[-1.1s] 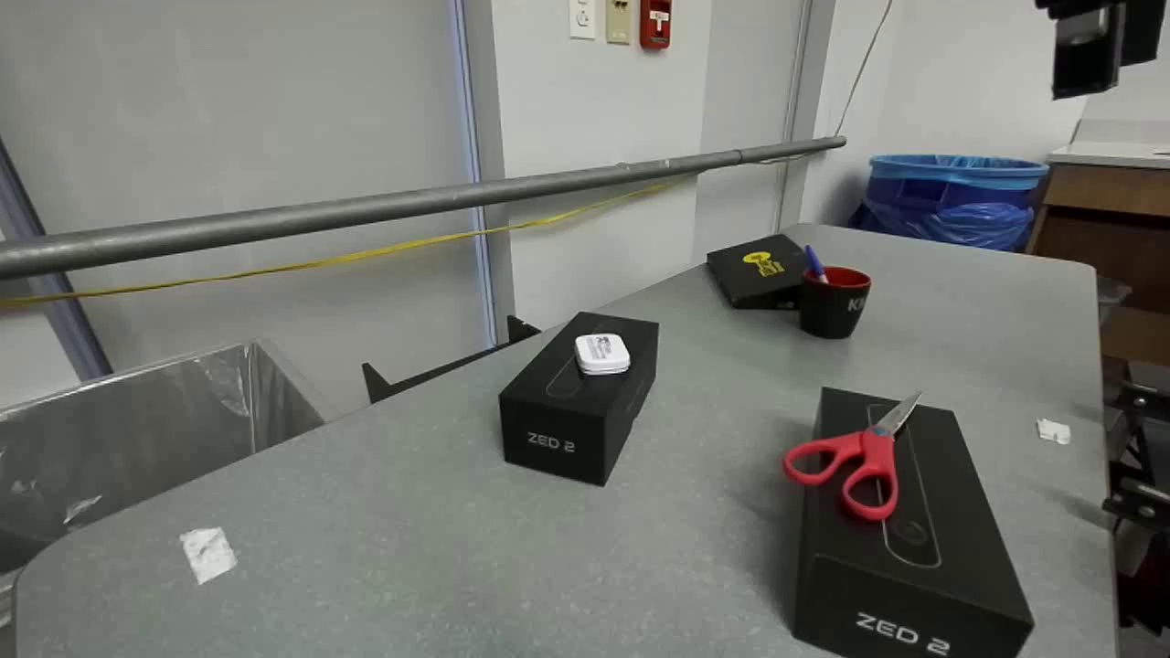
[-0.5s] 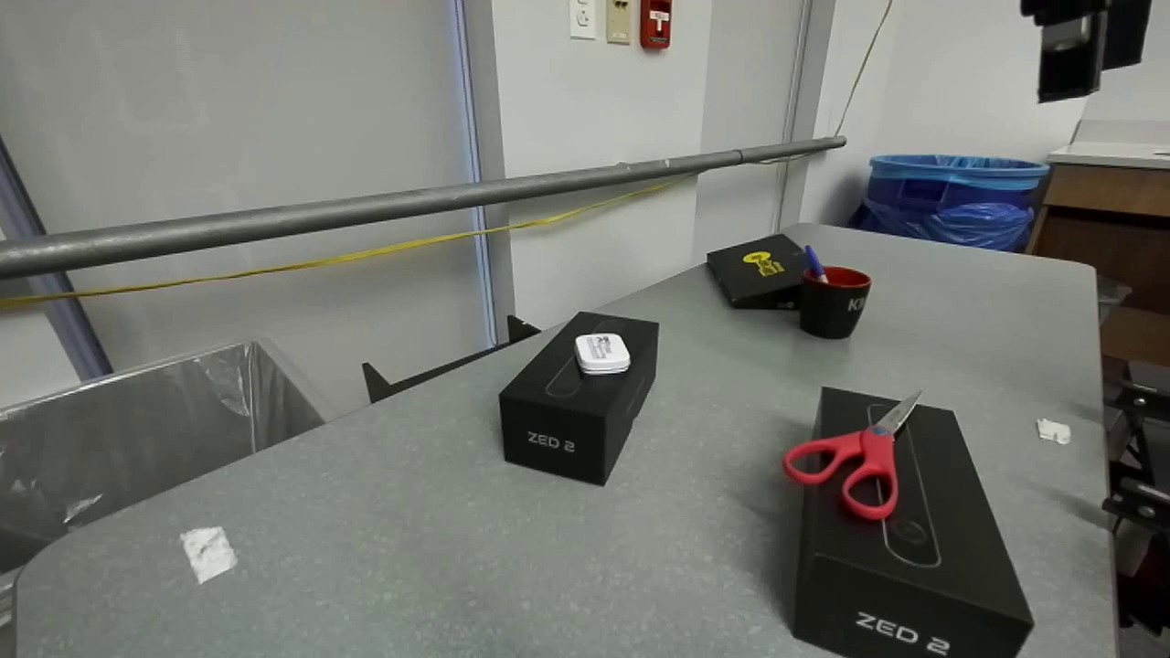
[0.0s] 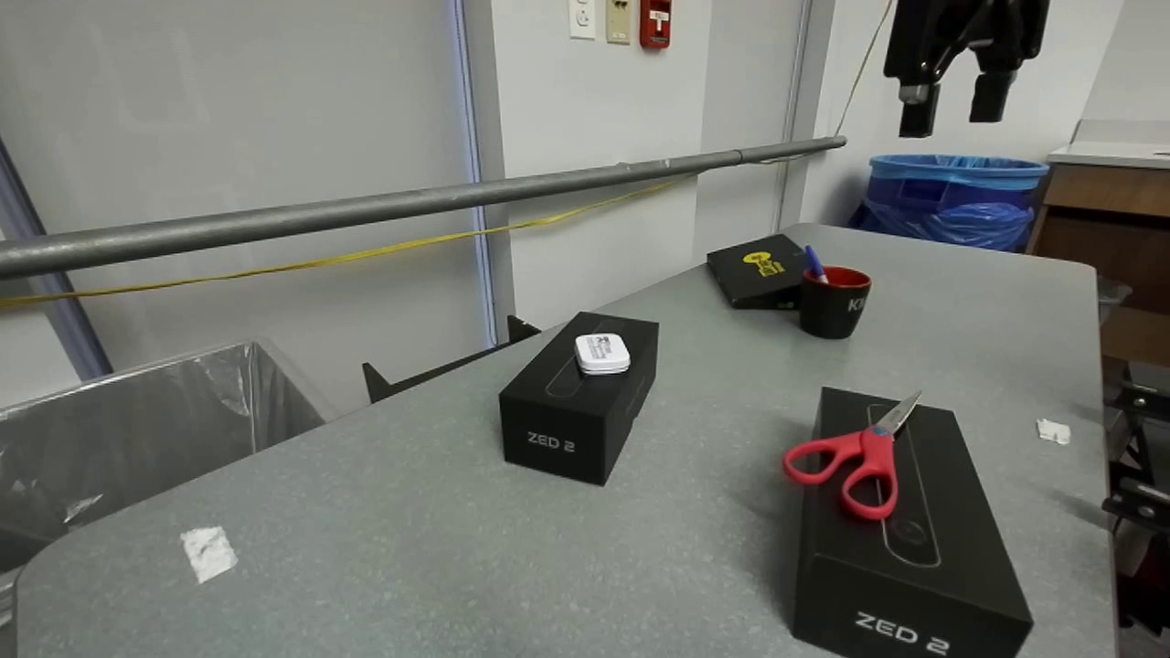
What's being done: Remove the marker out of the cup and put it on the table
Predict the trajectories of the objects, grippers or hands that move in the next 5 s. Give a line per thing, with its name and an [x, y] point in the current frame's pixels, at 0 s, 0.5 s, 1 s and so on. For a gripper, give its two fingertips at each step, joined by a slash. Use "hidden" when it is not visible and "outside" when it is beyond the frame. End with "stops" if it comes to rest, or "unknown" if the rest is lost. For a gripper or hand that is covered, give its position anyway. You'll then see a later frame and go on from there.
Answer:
blue and white marker: [826, 285] [826, 285] [826, 285] [826, 285] [826, 285] [826, 285] [826, 285] [826, 285] [826, 285] [823, 272] [825, 237]
gripper: [981, 118]/[916, 133] [962, 135]/[891, 143] [949, 149]/[880, 157] [873, 204]/[811, 207] [861, 216]/[801, 218] [850, 219]/[797, 226] [840, 238]/[789, 248] [829, 245]/[782, 255] [809, 262]/[789, 266] [809, 244]/[801, 245] [810, 196]/[802, 196]

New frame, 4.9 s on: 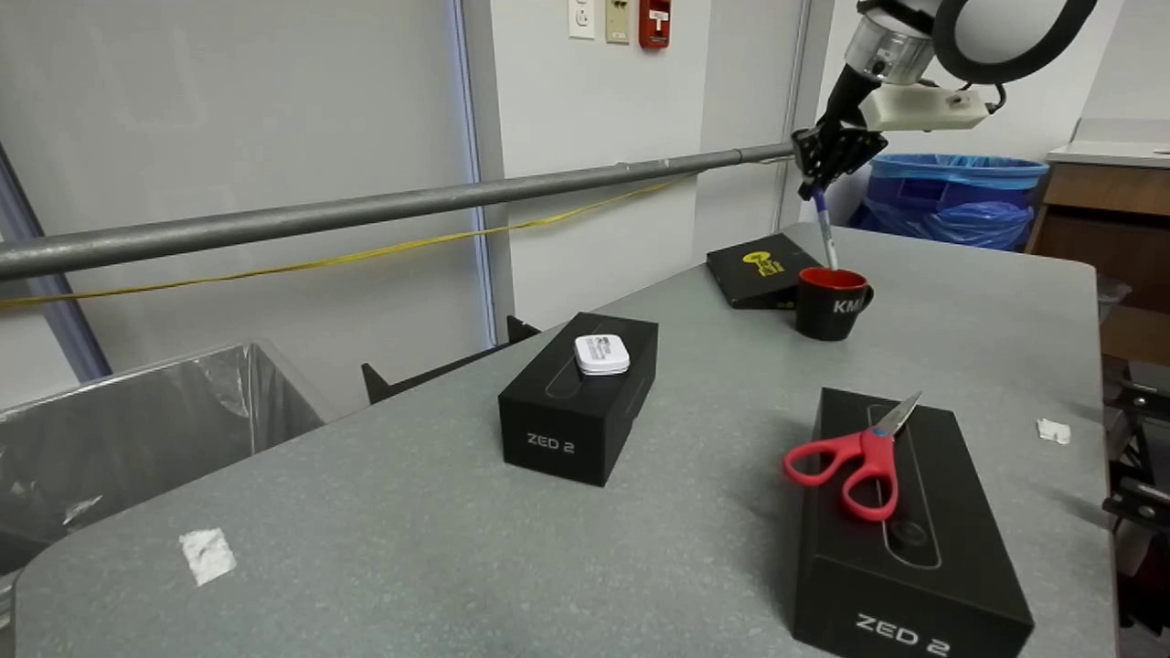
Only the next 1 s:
blue and white marker: [826, 230] [814, 281] [802, 332]
gripper: [812, 196]/[804, 197] [791, 265]/[783, 266] [771, 323]/[763, 326]

